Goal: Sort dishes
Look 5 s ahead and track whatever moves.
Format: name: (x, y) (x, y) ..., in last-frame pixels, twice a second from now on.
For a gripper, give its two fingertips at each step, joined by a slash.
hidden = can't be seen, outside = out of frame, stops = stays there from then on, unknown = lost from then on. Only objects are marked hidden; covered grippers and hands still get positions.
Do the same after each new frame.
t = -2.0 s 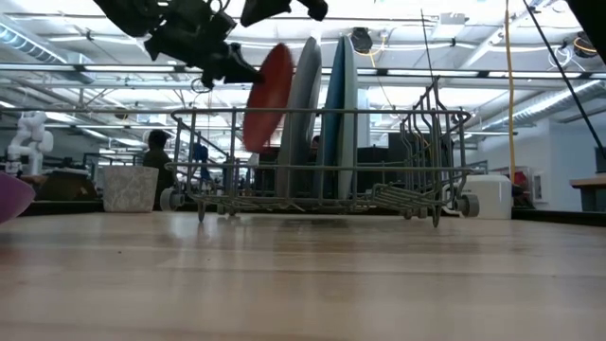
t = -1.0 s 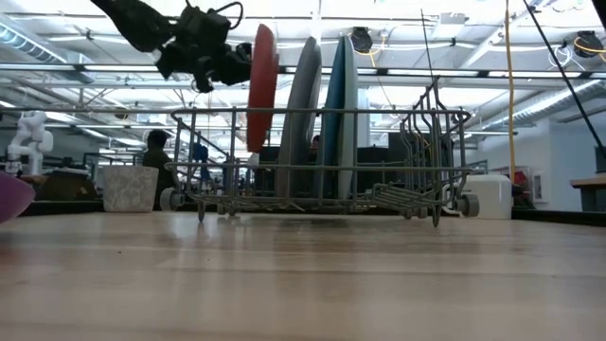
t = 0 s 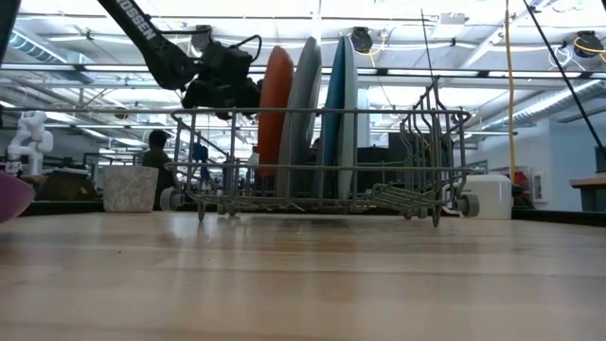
orange-red plate: (275, 112) (271, 124) (272, 131) (271, 135) (271, 137) (272, 140) (268, 139) stops
robot's left gripper: (286, 100)/(286, 100) (287, 113)/(287, 113) (292, 133)/(291, 133) (294, 134)/(290, 134) (295, 121)/(288, 119) (283, 98)/(274, 92) (288, 114)/(278, 108) (291, 117)/(280, 111) (282, 133)/(271, 125) (279, 123)/(268, 118) (263, 109)/(254, 107)

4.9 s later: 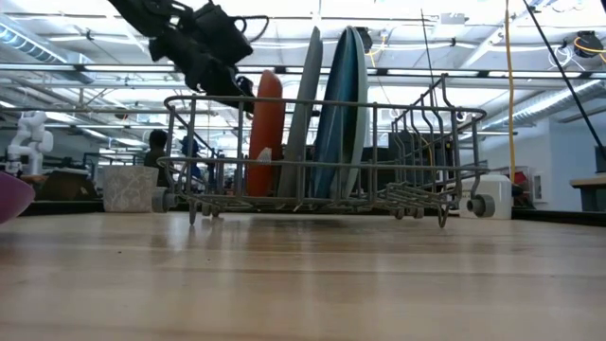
purple plate: (8, 198) (8, 198) (8, 198) (8, 198) (8, 198) (9, 198) (14, 200) (19, 201) (66, 159) (127, 64) (194, 17)
robot's left gripper: (265, 116)/(255, 113) (246, 94)/(244, 95) (224, 31)/(220, 17) (156, 51)/(136, 13) (83, 161)/(34, 141) (46, 229)/outside (36, 247)/(8, 247) (50, 203)/(50, 203) (125, 115)/(125, 115) (158, 40)/(158, 40) outside

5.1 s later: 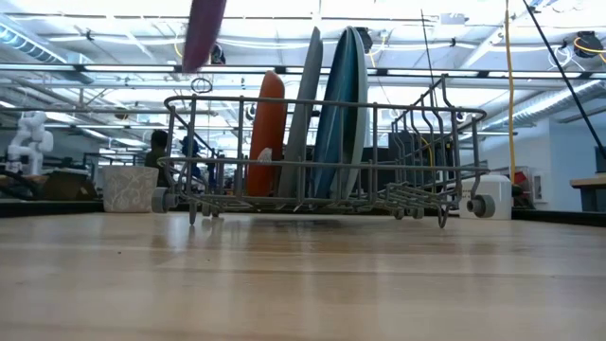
purple plate: (207, 8) (222, 15) (230, 44) (236, 78) (240, 93) (243, 105) (246, 116) (244, 124) (239, 130) (234, 135) (228, 132)
robot's left gripper: outside outside (246, 37)/(246, 37) (244, 71)/(244, 71) (256, 101)/(256, 101) (258, 116)/(258, 116) (258, 130)/(256, 130) (262, 126)/(256, 125) (257, 100)/(251, 99) (244, 114)/(236, 112) (247, 121)/(240, 120)

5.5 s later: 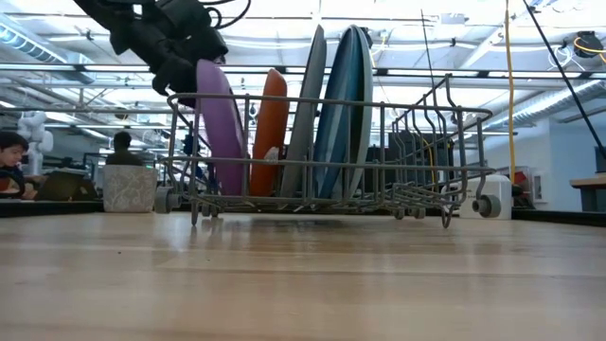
purple plate: (221, 130) (238, 133) (236, 133) (228, 131) (220, 133) (212, 135) (209, 138) (218, 134) (238, 134) stops
robot's left gripper: (238, 120)/(231, 120) (249, 94)/(245, 92) (243, 102)/(240, 98) (230, 117)/(228, 115) (214, 128)/(211, 127) (191, 139)/(187, 140) (184, 126)/(179, 126) (186, 116)/(181, 111) (239, 85)/(238, 80) (236, 91)/(235, 87) (203, 87)/(200, 81)

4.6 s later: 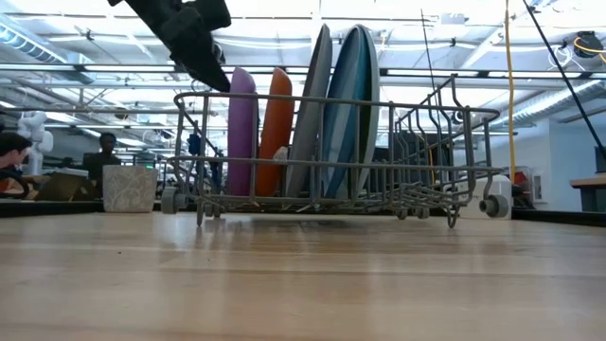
beige plate: hidden hidden hidden hidden hidden hidden hidden (15, 201) (61, 118) (137, 5) (214, 5)
robot's left gripper: (233, 94)/(231, 89) (195, 79)/(190, 69) (101, 85)/(71, 55) (1, 163)/outside outside outside outside (10, 276)/(8, 277) (129, 91)/(129, 91) outside outside

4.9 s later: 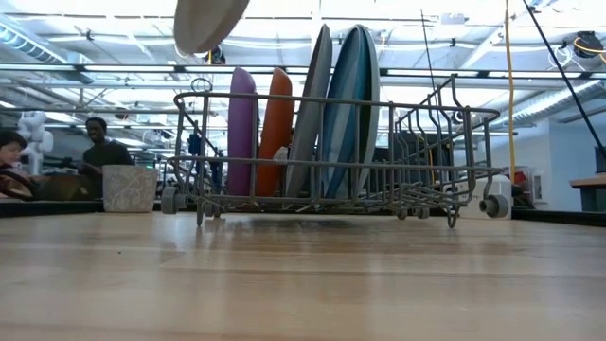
orange-red plate: (275, 134) (275, 134) (275, 134) (275, 134) (286, 134) (292, 135) stops
purple plate: (242, 134) (242, 134) (242, 134) (242, 134) (252, 134) (258, 134) stops
beige plate: (214, 4) (213, 11) (220, 46) (226, 73) (234, 101) (239, 114) (238, 129) (236, 131) (229, 131) stops
wire dish rack: (332, 155) (332, 155) (332, 155) (332, 155) (344, 155) (350, 156) (350, 156) (350, 156) (351, 156) stops
gray plate: (310, 113) (310, 113) (310, 113) (310, 113) (319, 114) (325, 114) stops
blue plate: (345, 113) (345, 113) (345, 113) (345, 113) (353, 114) (358, 115) stops
pale green plate: (361, 113) (361, 113) (361, 113) (361, 113) (369, 114) (374, 115) stops
robot's left gripper: outside outside (216, 30)/(216, 30) (236, 56)/(236, 56) (249, 82)/(249, 82) (252, 103)/(251, 103) (253, 109)/(248, 108) (244, 99)/(237, 96) (242, 109)/(233, 103) (238, 125)/(226, 116) (231, 134)/(219, 125)

